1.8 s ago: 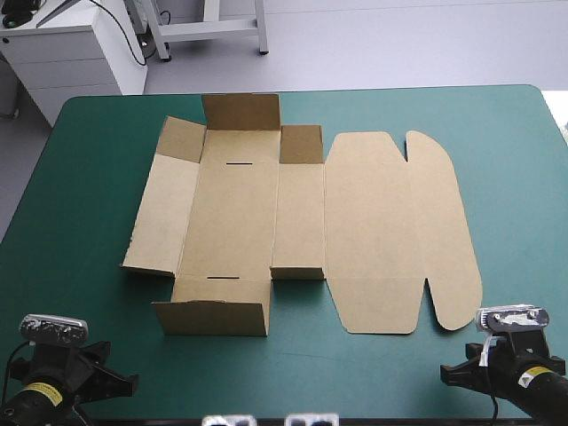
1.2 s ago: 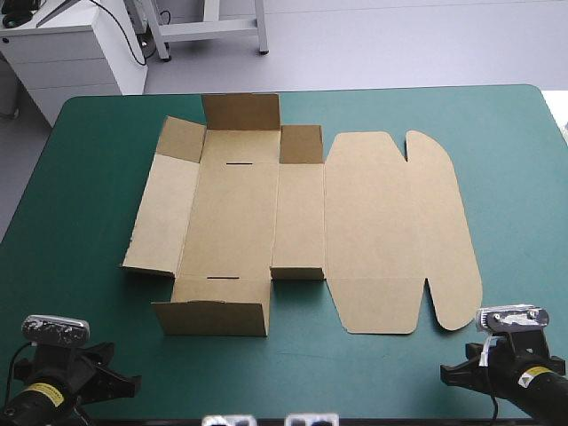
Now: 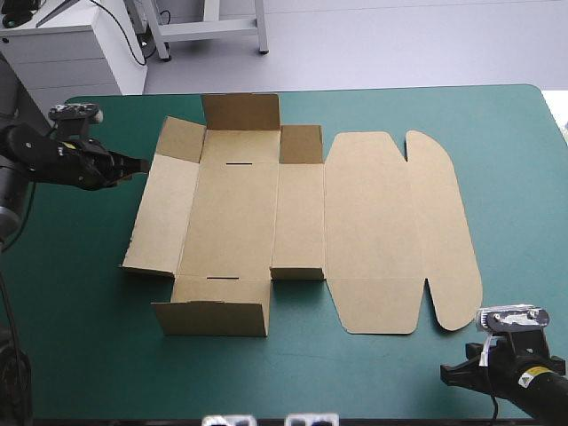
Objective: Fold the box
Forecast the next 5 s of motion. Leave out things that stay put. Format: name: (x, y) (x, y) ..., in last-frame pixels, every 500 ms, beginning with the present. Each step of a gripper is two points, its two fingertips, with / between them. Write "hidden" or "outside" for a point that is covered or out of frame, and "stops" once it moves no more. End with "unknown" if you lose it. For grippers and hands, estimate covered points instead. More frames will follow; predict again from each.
brown cardboard box: (307, 218) (307, 218) (307, 218) (307, 218) (308, 218) (311, 218) (310, 216) (313, 212) (315, 255) (327, 277) (345, 286)
left gripper: (131, 175)/(121, 181) (106, 193)/(103, 200) (114, 199)/(98, 211) (145, 202)/(116, 218) (172, 211)/(151, 223) (178, 215)/(166, 223) (182, 215)/(177, 219) (195, 172)/(190, 174) (253, 147)/(251, 142) (290, 146)/(290, 140) (316, 152)/(316, 146)
right gripper: (467, 348)/(475, 346) (467, 348)/(475, 346) (467, 348)/(475, 346) (467, 348)/(475, 346) (467, 348)/(475, 346) (467, 348)/(475, 346) (467, 348)/(475, 346) (467, 348)/(475, 346) (467, 348)/(475, 346) (472, 325)/(479, 323) (478, 294)/(485, 291)

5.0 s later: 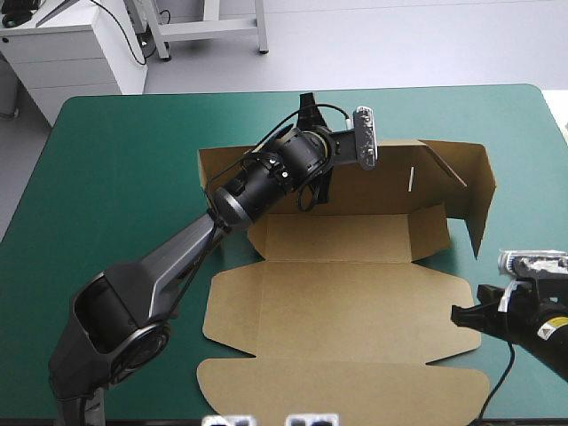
right gripper: (478, 291)/(485, 288) (479, 226)/(486, 223) (459, 166)/(465, 163) (439, 131)/(444, 128) (438, 143)/(443, 140) (432, 167)/(437, 164) (414, 190)/(418, 186) (386, 228)/(388, 223) (388, 245)/(389, 239) (410, 225)/(411, 219) (450, 157)/(454, 151)

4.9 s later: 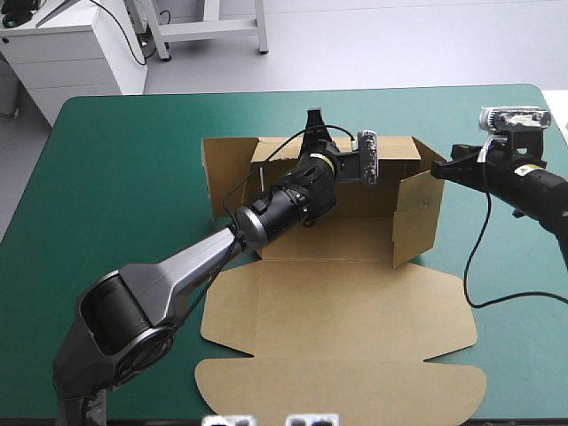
right gripper: (452, 154)/(456, 147) (437, 181)/(441, 176) (423, 209)/(427, 204) (426, 212)/(427, 206) (428, 215)/(428, 209) (416, 214)/(415, 208) (399, 214)/(398, 209) (390, 214)/(389, 208) (383, 205)/(382, 200) (380, 203)/(379, 197) (381, 208)/(381, 202)

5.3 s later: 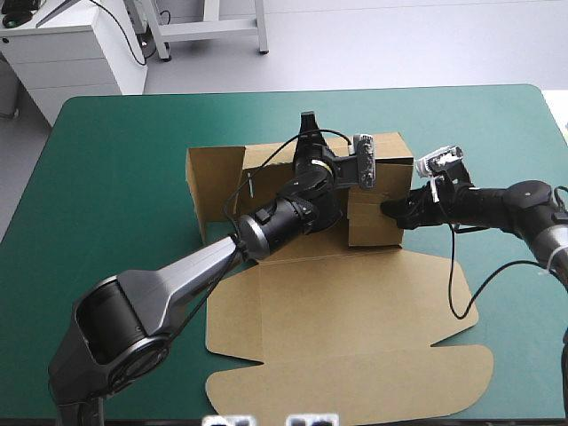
brown cardboard box: (335, 284) (336, 284) (337, 285) (344, 283) (351, 280) (355, 279) (356, 279) (358, 279) (342, 276) (331, 280) (326, 287)
left gripper: (317, 154)/(317, 148) (317, 157)/(317, 151) (318, 164)/(318, 158) (316, 164)/(316, 158) (315, 164)/(314, 158) (317, 169)/(315, 158) (322, 178)/(319, 158) (336, 193)/(333, 167) (341, 199)/(321, 166) (196, 135)/(169, 121) (102, 151)/(73, 144)
right gripper: (382, 210)/(382, 205) (393, 228)/(393, 222) (399, 220)/(398, 215) (396, 211)/(397, 206) (393, 203)/(395, 198) (391, 199)/(396, 193) (389, 197)/(399, 190) (390, 195)/(399, 190) (389, 196)/(398, 192) (389, 204)/(397, 202) (389, 215)/(397, 213)

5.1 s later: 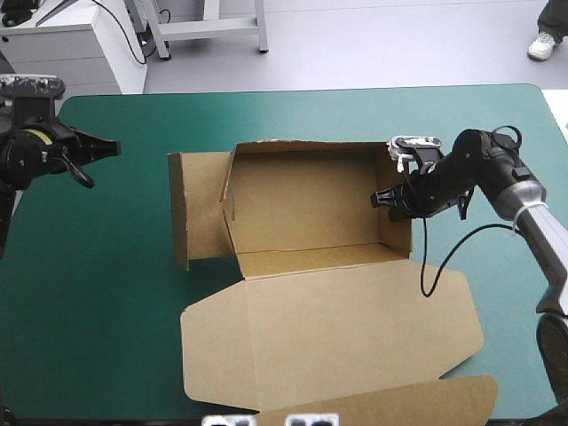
brown cardboard box: (326, 288) (328, 288) (330, 288) (332, 288) (332, 287) (331, 284) (328, 272) (320, 240) (308, 224) (291, 229) (282, 234)
left gripper: (89, 155)/(60, 150) (96, 164)/(67, 159) (103, 172)/(73, 168) (110, 180)/(80, 178) (111, 182)/(81, 179) (105, 179)/(81, 177) (100, 166)/(89, 165) (128, 147)/(124, 143) (152, 139)/(151, 134) (165, 149)/(164, 144) (166, 156)/(166, 150)
right gripper: (390, 217)/(398, 215) (383, 196)/(395, 194) (376, 176)/(393, 174) (369, 156)/(390, 154) (363, 181)/(381, 178) (362, 193)/(375, 189) (369, 178)/(378, 175) (378, 144)/(387, 142) (375, 124)/(384, 122) (356, 125)/(365, 123) (341, 127)/(350, 126)

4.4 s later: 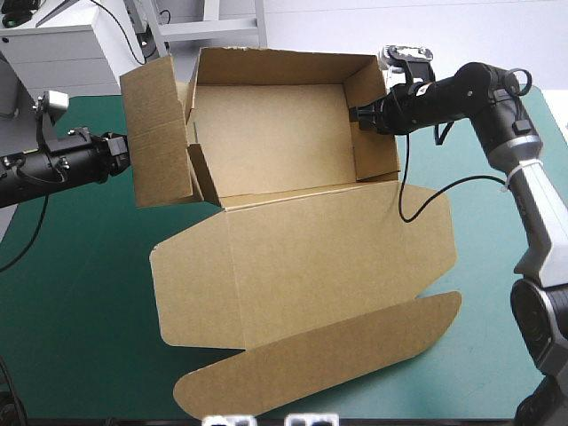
brown cardboard box: (293, 227) (284, 233) (276, 239) (271, 244) (269, 247) (267, 251) (267, 255) (267, 257) (264, 265) (256, 271) (259, 286)
left gripper: (165, 147)/(164, 142) (166, 154)/(165, 149) (167, 161)/(166, 155) (171, 169)/(168, 164) (175, 176)/(170, 174) (180, 184)/(171, 185) (185, 187)/(176, 188) (191, 181)/(182, 182) (185, 184)/(177, 184) (179, 186)/(171, 187) (190, 204)/(183, 205)
right gripper: (359, 124)/(368, 122) (345, 127)/(354, 125) (330, 129)/(339, 128) (321, 135)/(330, 133) (316, 141)/(325, 139) (312, 148)/(321, 146) (318, 156)/(327, 154) (328, 160)/(337, 158) (328, 166)/(337, 164) (323, 173)/(332, 171) (329, 195)/(338, 194)

